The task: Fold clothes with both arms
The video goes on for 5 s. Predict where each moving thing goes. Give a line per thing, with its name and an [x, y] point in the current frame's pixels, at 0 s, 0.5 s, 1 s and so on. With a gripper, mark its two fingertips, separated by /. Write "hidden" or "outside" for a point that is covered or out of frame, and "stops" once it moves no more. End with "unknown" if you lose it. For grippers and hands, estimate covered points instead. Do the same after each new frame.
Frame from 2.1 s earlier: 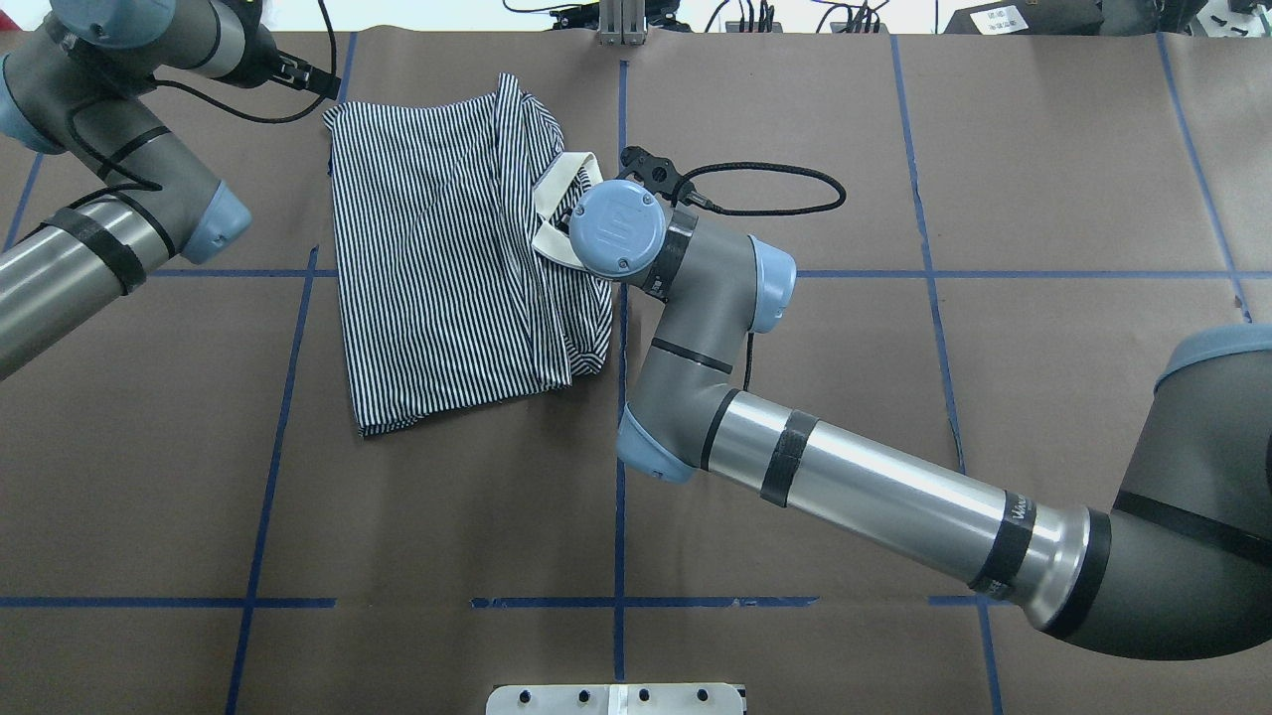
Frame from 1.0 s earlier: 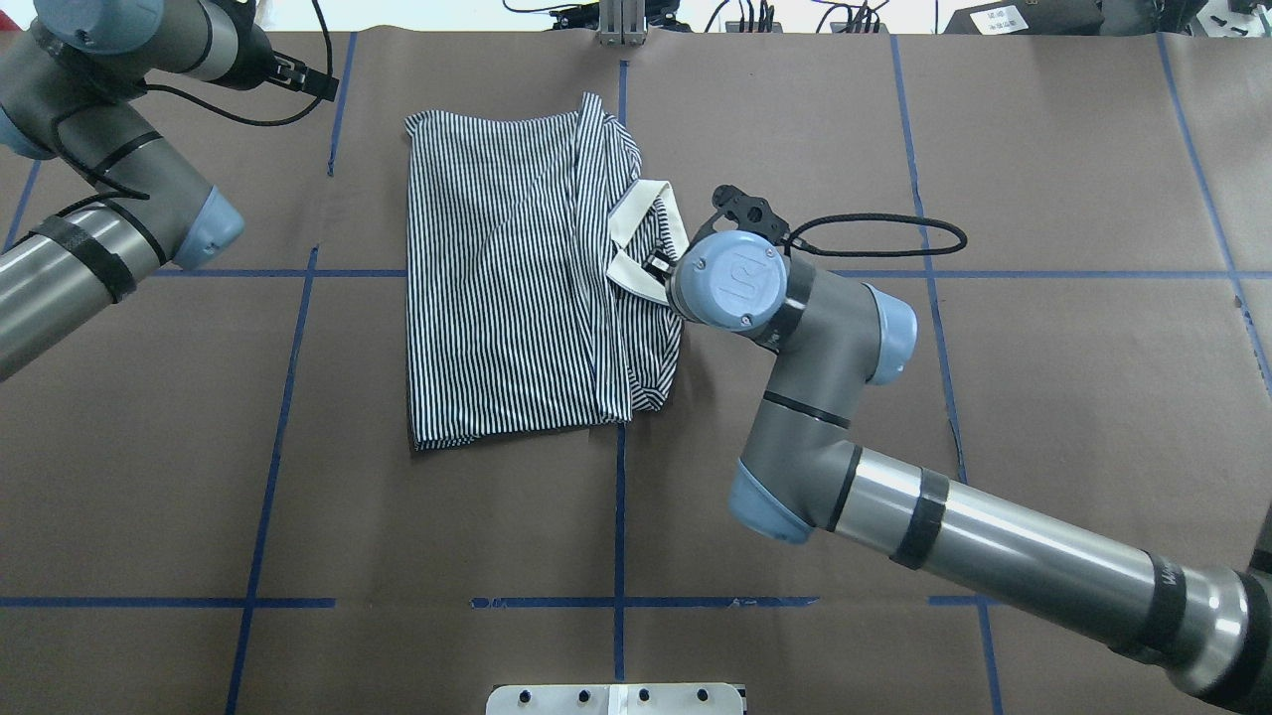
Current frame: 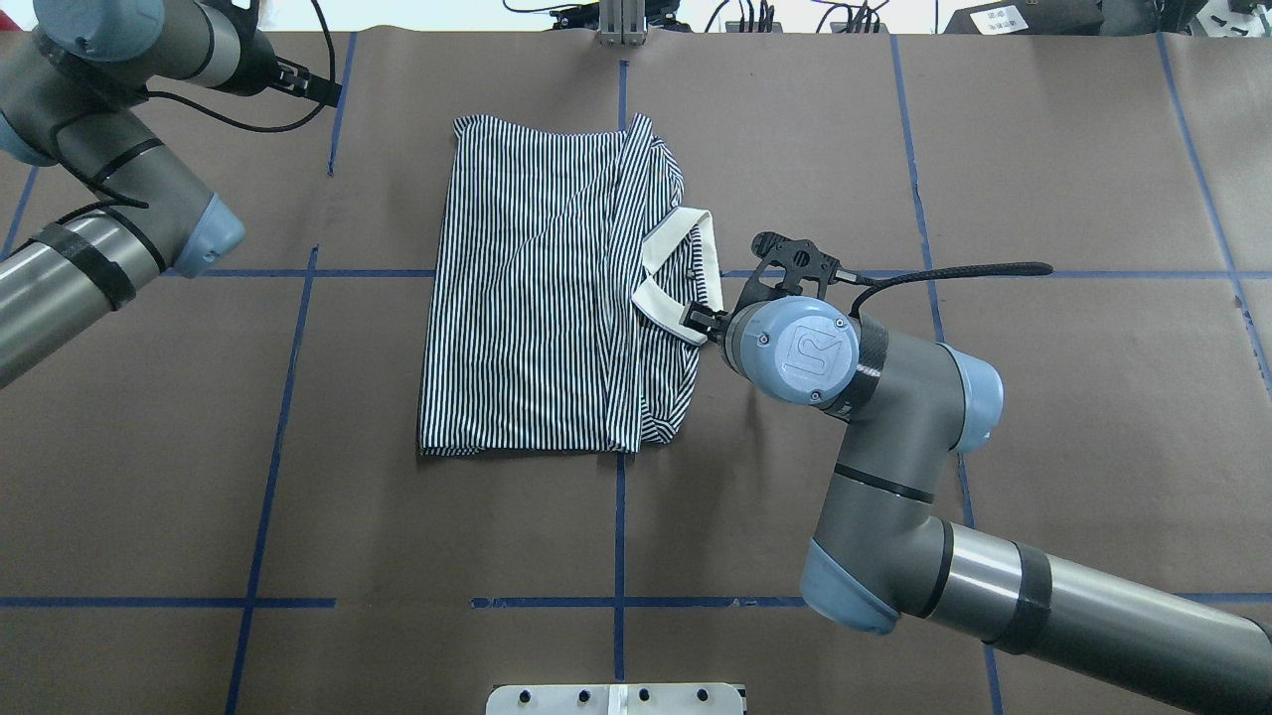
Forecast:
robot's left gripper: [275, 68]/[338, 95] [276, 69]/[339, 96] [272, 81]/[334, 107] [272, 88]/[334, 114] [267, 96]/[328, 122] stops
robot's right gripper: [704, 323]/[762, 347] [676, 337]/[752, 354] [639, 327]/[707, 334] [615, 356]/[681, 331] [600, 391]/[654, 356] [596, 441]/[640, 405] [609, 446]/[641, 415] [610, 443]/[636, 416] [609, 443]/[632, 418] [609, 441]/[627, 422] [616, 442]/[617, 441]

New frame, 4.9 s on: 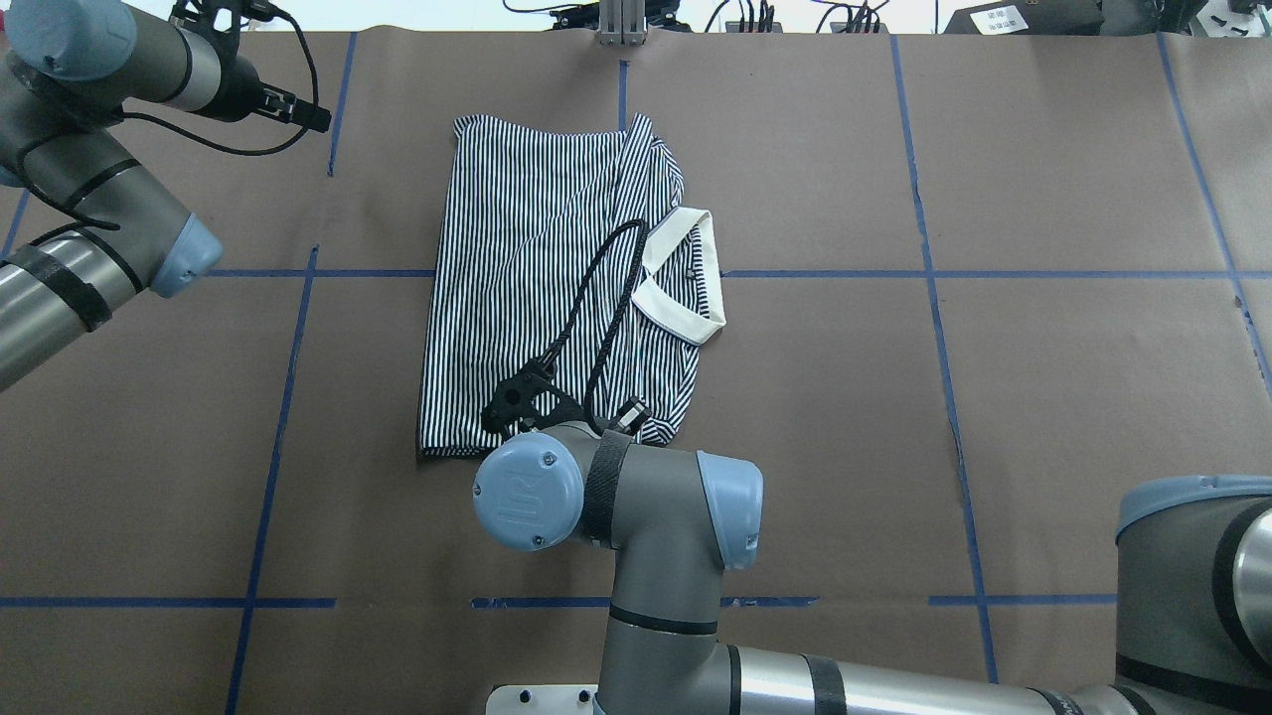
robot's left gripper: [267, 99]/[328, 123] [268, 98]/[329, 122] [268, 98]/[329, 122] [268, 98]/[330, 122] [269, 99]/[330, 122] [270, 98]/[331, 122] [279, 104]/[339, 127] [298, 114]/[358, 134] [298, 123]/[357, 142] [292, 128]/[350, 147] [287, 129]/[345, 148]
robot's right gripper: [612, 444]/[622, 433] [614, 436]/[615, 436] [608, 393]/[609, 392] [634, 352]/[635, 351] [681, 424]/[682, 423] [665, 461]/[683, 454] [642, 380]/[721, 368] [625, 294]/[701, 288] [623, 224]/[671, 221] [613, 208]/[650, 204] [620, 215]/[652, 210]

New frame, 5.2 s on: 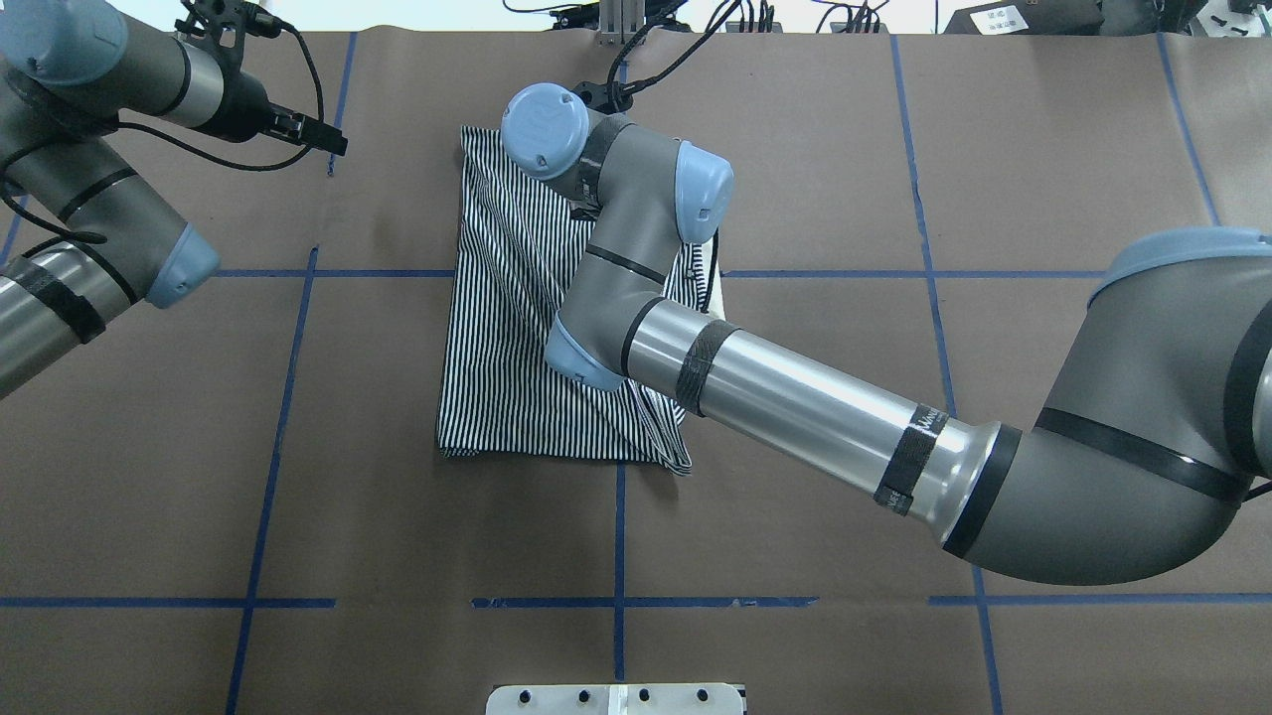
robot's left gripper: [287, 129]/[345, 148] [287, 129]/[345, 147] [287, 126]/[345, 145] [288, 125]/[347, 144] [292, 126]/[350, 145] [315, 169]/[374, 177] [360, 296]/[417, 286] [408, 390]/[449, 375] [434, 420]/[469, 406] [437, 426]/[471, 413] [443, 429]/[474, 417]
robot's right gripper: [627, 217]/[652, 212] [648, 200]/[649, 200] [675, 178]/[676, 178] [689, 181]/[691, 181] [673, 142]/[728, 130] [689, 157]/[761, 154] [693, 239]/[768, 255] [681, 284]/[755, 311] stops

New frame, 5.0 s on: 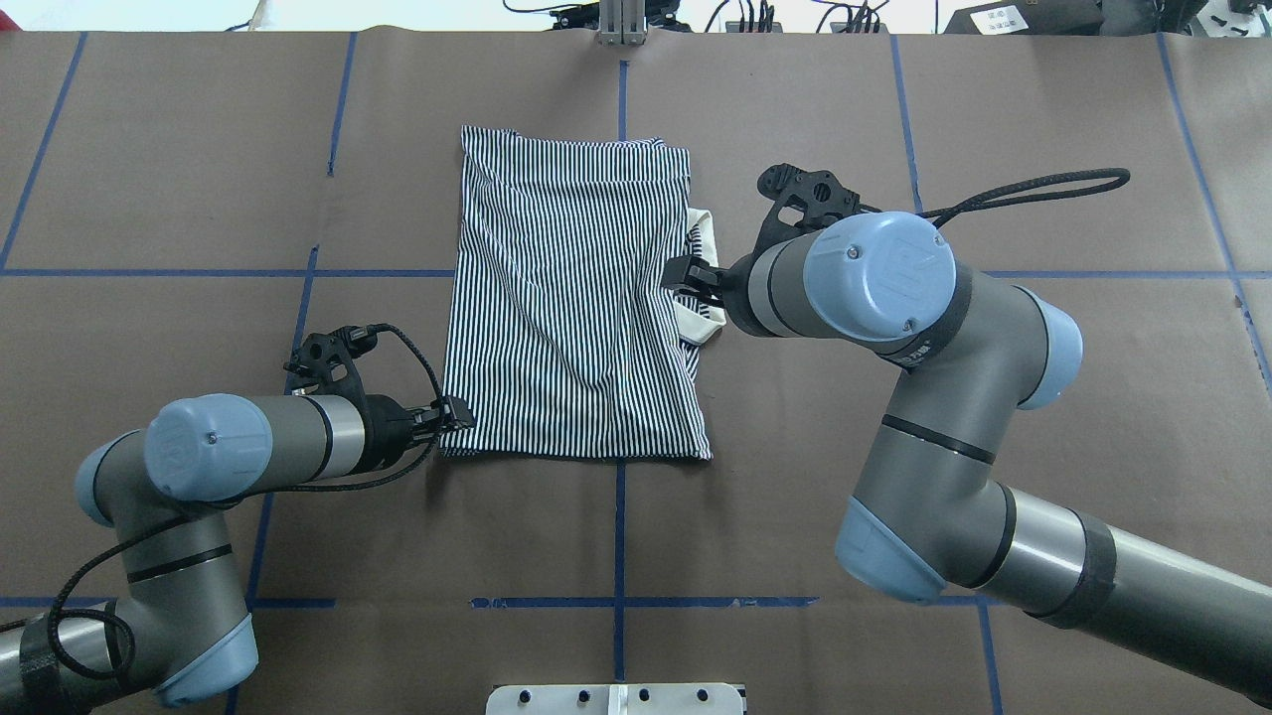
robot's left gripper: [443, 429]/[474, 417] [451, 433]/[474, 424] [465, 428]/[466, 428] [472, 425]/[473, 425] stops
robot's right gripper: [682, 288]/[755, 315] [682, 291]/[756, 318] [674, 307]/[747, 333] [640, 352]/[704, 384] [621, 360]/[678, 392] [623, 382]/[676, 413] [625, 399]/[674, 428] [628, 404]/[673, 431] [638, 414]/[658, 427] [633, 414]/[650, 425] [637, 415]/[641, 418]

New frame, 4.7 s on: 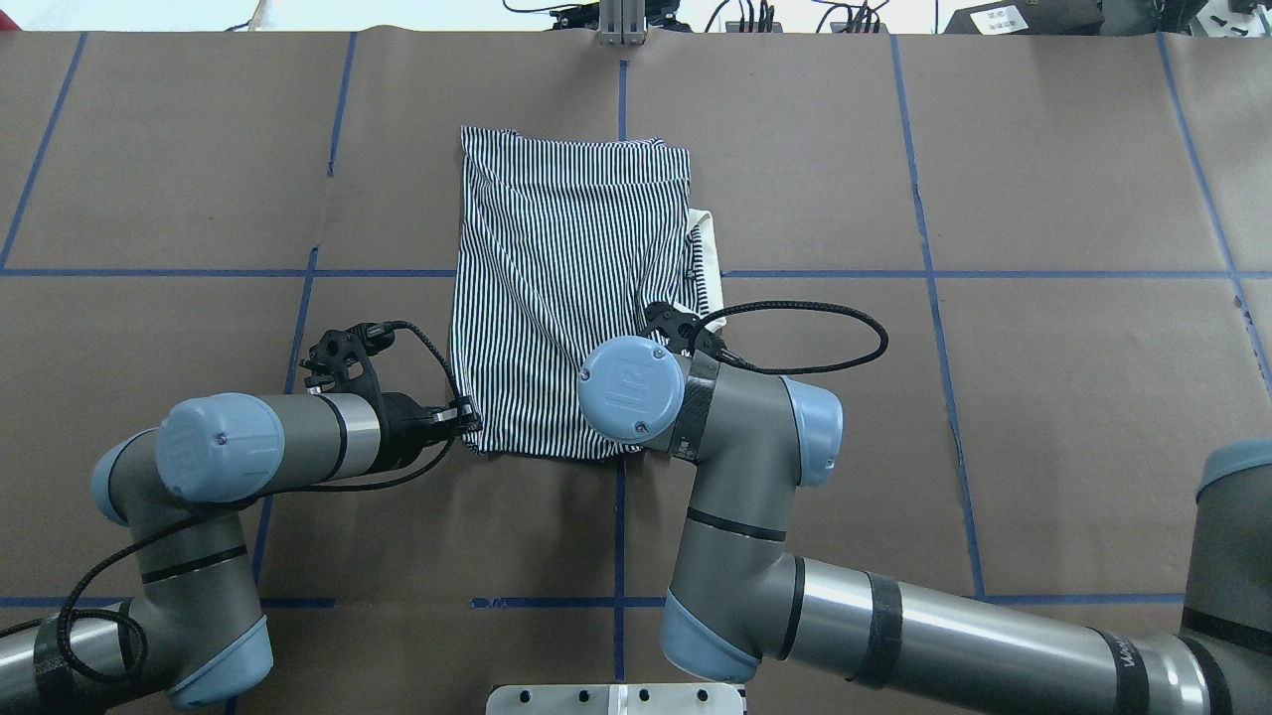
striped shirt with white collar: [580, 298] [580, 304] [576, 345] [581, 364] [578, 366] [576, 352] [576, 344] stops
robot's left gripper: [479, 421]/[479, 421] [483, 419]/[483, 419] [473, 426]/[474, 426] [465, 443]/[466, 442] [476, 381]/[477, 380] [472, 290]/[474, 290] [469, 245]/[470, 245] [450, 237]/[481, 235] [392, 211]/[463, 216] stops
robot's right gripper: [635, 415]/[644, 420] [635, 414]/[639, 416] [663, 438]/[667, 441] [674, 467]/[678, 470] [634, 340]/[638, 343] [640, 279]/[643, 281] [646, 276]/[650, 278] [640, 257]/[667, 269] [601, 246]/[673, 265] [588, 311]/[660, 316] [608, 325]/[678, 324]

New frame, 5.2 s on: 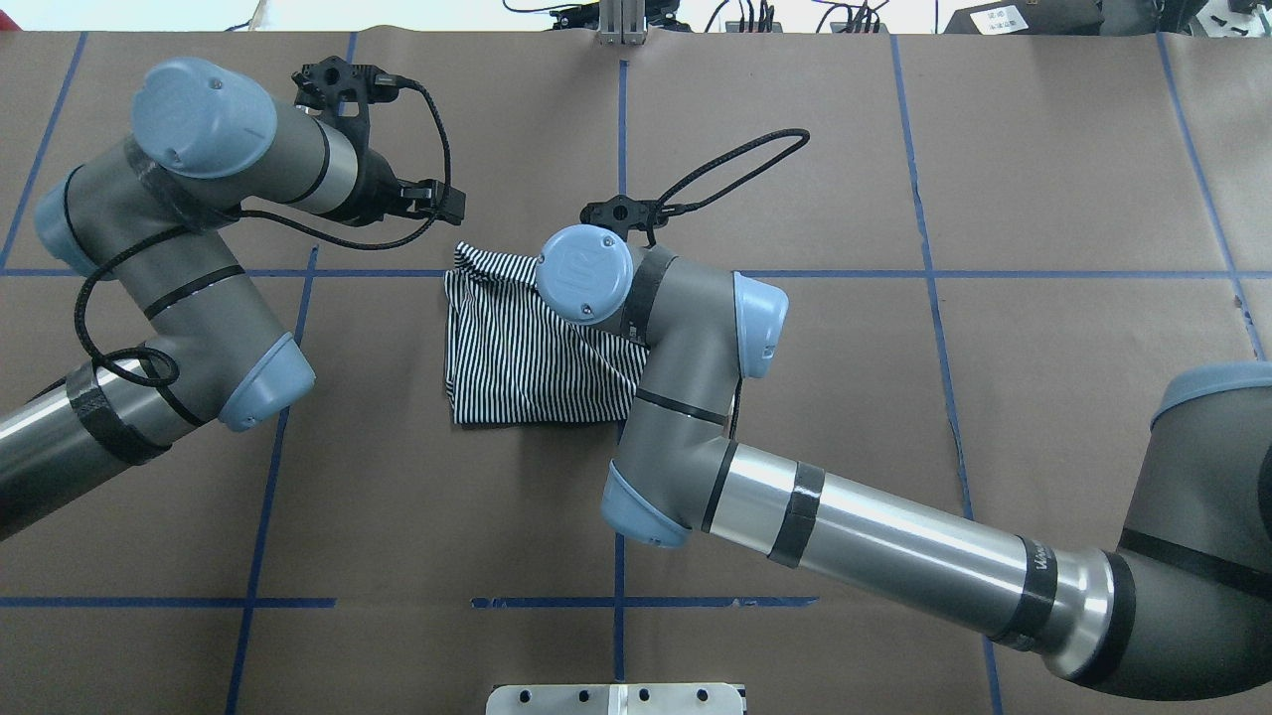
robot's left gripper: [387, 211]/[458, 216] [386, 211]/[456, 214] [397, 233]/[467, 233] [441, 262]/[500, 257] [474, 281]/[487, 280] [473, 285]/[480, 284] [472, 281]/[473, 281] [450, 288]/[450, 288] [439, 293]/[449, 293] [370, 281]/[433, 293] [197, 238]/[269, 270]
robot's right gripper: [615, 311]/[683, 310] [633, 222]/[698, 225] [641, 145]/[710, 151] [660, 148]/[732, 154] [665, 152]/[737, 158] [666, 155]/[737, 161] [667, 157]/[738, 163] [675, 162]/[747, 169] [684, 163]/[756, 169] [785, 149]/[859, 145] [1005, 165]/[1080, 145]

